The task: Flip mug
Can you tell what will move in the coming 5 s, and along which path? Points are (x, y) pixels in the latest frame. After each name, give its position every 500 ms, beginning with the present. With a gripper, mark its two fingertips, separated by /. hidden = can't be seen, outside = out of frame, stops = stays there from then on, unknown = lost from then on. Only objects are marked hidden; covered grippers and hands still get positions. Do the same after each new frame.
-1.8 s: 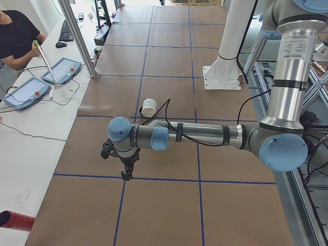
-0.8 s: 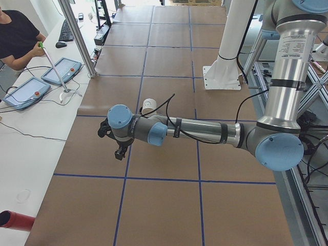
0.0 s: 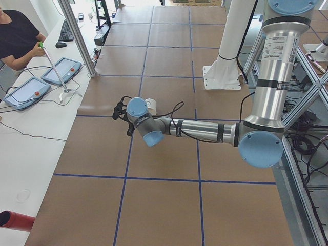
white mug with black handle: (149, 108) (149, 108) (149, 108) (149, 108) (149, 108) (149, 106) (149, 102) (150, 99) (150, 90) (148, 78) (147, 65)
robot's left gripper: (131, 131)/(137, 117) (138, 126)/(140, 111) (145, 122)/(144, 108) (147, 117)/(145, 104) (147, 114)/(145, 101) (148, 111)/(145, 98) (149, 109)/(146, 98) (147, 100)/(146, 98) (149, 88)/(149, 87) (149, 74)/(148, 73) (146, 61)/(146, 60)

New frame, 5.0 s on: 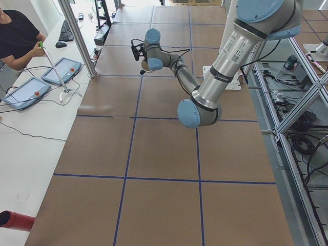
white mug with black handle: (147, 65) (150, 65) (153, 67) (157, 70) (161, 72) (161, 72) (161, 72) (161, 72) (161, 72) hidden hidden
robot's left gripper: (146, 61)/(146, 60) (149, 60)/(149, 59) (153, 65)/(153, 64) (158, 68)/(158, 67) (161, 69)/(161, 68) (161, 70)/(162, 66) (160, 67)/(161, 60) (151, 61)/(154, 55) (133, 64)/(139, 57) (114, 83)/(125, 76) (108, 111)/(120, 101)

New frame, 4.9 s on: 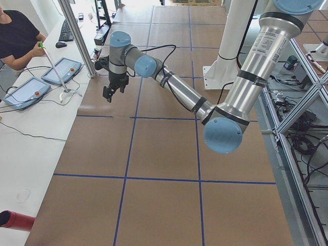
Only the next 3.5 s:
robot's left gripper: (109, 101)/(121, 92) (105, 140)/(116, 127) (117, 173)/(124, 154) (132, 187)/(136, 167) (133, 186)/(137, 166) (134, 184)/(138, 165) stops

